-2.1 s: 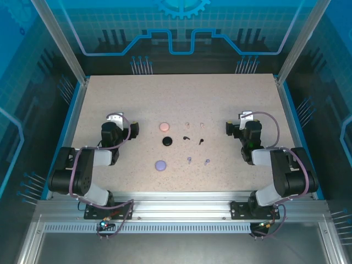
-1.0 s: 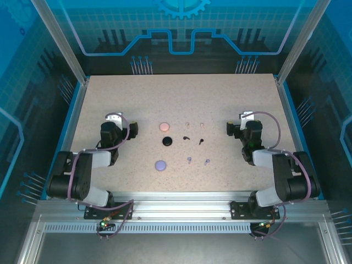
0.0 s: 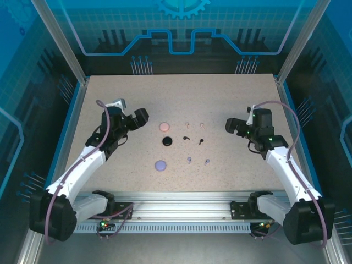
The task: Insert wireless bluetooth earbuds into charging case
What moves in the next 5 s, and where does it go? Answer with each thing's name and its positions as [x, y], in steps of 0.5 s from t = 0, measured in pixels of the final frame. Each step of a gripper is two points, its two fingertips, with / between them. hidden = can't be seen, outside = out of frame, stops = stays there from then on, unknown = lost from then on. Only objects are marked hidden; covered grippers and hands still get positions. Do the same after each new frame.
purple round charging case: [161, 166] [161, 166] [161, 166] [161, 166] [161, 166] [164, 164] [166, 164] [167, 163] stops
robot's left gripper: [126, 118]/[143, 112] [133, 128]/[149, 121] [130, 132]/[147, 124] [118, 132]/[132, 120] stops
robot's right gripper: [232, 121]/[251, 127] [207, 131]/[227, 133] [173, 146]/[192, 143] [157, 159]/[175, 157] [157, 164]/[176, 161] [160, 165]/[178, 162] [169, 163]/[188, 161] [165, 150]/[184, 150] [162, 150]/[180, 151] [162, 159]/[181, 158] [167, 162]/[186, 161]

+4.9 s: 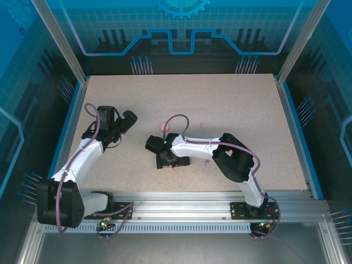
purple round charging case: [169, 163] [172, 163] [172, 163] [172, 163] [171, 163] [170, 162] [171, 163] [173, 146] [169, 139] [161, 137] [159, 136]
robot's left gripper: [118, 131]/[131, 118] [118, 130]/[131, 117] [117, 125]/[129, 111] [116, 125]/[128, 111] [117, 124]/[129, 111] [117, 123]/[129, 110] [119, 126]/[131, 112] [129, 145]/[138, 133] [143, 145]/[151, 139] [147, 142]/[153, 138] [151, 137]/[157, 134]
robot's right gripper: [166, 161]/[184, 160] [165, 157]/[185, 158] [165, 157]/[181, 165] [167, 155]/[180, 163] [167, 156]/[178, 163] [168, 156]/[177, 162] [170, 157]/[178, 161] [174, 142]/[181, 147] [166, 127]/[172, 133] [157, 130]/[164, 136] [157, 130]/[163, 136]

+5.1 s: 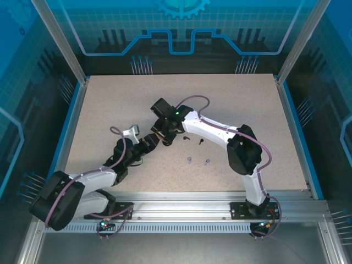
purple round charging case: [159, 136] [159, 136] [159, 135] [158, 133] [164, 133] [171, 134] stops
robot's left gripper: [152, 137]/[158, 134] [155, 135]/[158, 133] [155, 134]/[157, 133] [156, 132]/[158, 131] [164, 131]/[166, 130] [168, 133]/[169, 133] stops
robot's right gripper: [157, 130]/[163, 136] [156, 129]/[162, 135] [156, 128]/[162, 134] [155, 126]/[167, 138] [186, 117]/[200, 128] [182, 130]/[194, 130] [176, 131]/[186, 131] [181, 131]/[190, 132] [183, 130]/[190, 131] [177, 133]/[183, 134] [176, 132]/[180, 132]

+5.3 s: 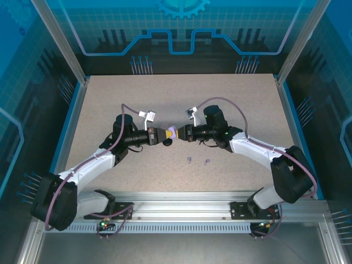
purple round charging case: [172, 133] [173, 126] [185, 112] [183, 116] [182, 117] [181, 117] [181, 117] [181, 117] [181, 117] [172, 118] [165, 117]
robot's left gripper: [169, 132]/[171, 132] [164, 131]/[173, 131] [164, 115]/[173, 115] [171, 117]/[178, 118] [177, 122]/[182, 123] [180, 123]/[183, 123] [181, 122]/[183, 122] [181, 122]/[183, 122] [181, 121]/[182, 122] [173, 121]/[175, 122] [160, 119]/[163, 120]
robot's right gripper: [176, 132]/[177, 132] [178, 125]/[178, 125] [191, 110]/[192, 110] [189, 114]/[189, 114] [187, 115]/[187, 115] [186, 114]/[186, 114] [186, 115]/[186, 114] [186, 115]/[186, 115] [187, 113]/[191, 111] [199, 111]/[207, 110] [193, 145]/[203, 145]

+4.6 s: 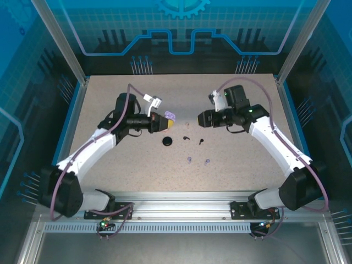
purple round charging case: [169, 118] [164, 117] [158, 116] [153, 114] [153, 114] [153, 114] [153, 114] [158, 119] [168, 121] [171, 120] [171, 120]
purple earbud: [189, 160] [189, 160] [189, 160] [189, 160] [189, 160] [189, 160] hidden hidden hidden hidden [170, 118]
robot's left gripper: [170, 120]/[172, 121] [160, 118]/[163, 120] [155, 115]/[158, 116] [154, 114]/[157, 115] [154, 114]/[157, 115] [154, 114]/[157, 115] [154, 114]/[157, 116] [159, 117]/[162, 120] [169, 121]/[171, 124] [173, 118]/[175, 121] [173, 118]/[176, 121]
robot's right gripper: [199, 119]/[208, 119] [192, 149]/[201, 149] [186, 155]/[195, 154] [188, 156]/[195, 156] [188, 156]/[194, 156] [189, 156]/[192, 156] [190, 152]/[192, 152] [192, 122]/[194, 122] [185, 100]/[188, 99] [174, 108]/[176, 106] [174, 113]/[177, 111]

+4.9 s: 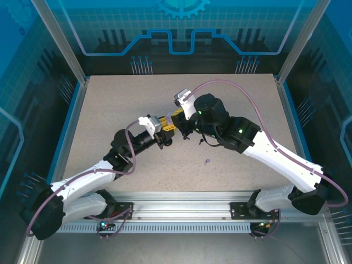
robot's right gripper: [174, 112]/[177, 111] [174, 112]/[176, 110] [174, 113]/[176, 112] [178, 112]/[179, 111] [176, 112]/[177, 111] [175, 109]/[176, 108] [175, 109]/[176, 109] [175, 110]/[176, 110] [176, 111]/[176, 111] [173, 113]/[174, 113] [170, 110]/[180, 104]

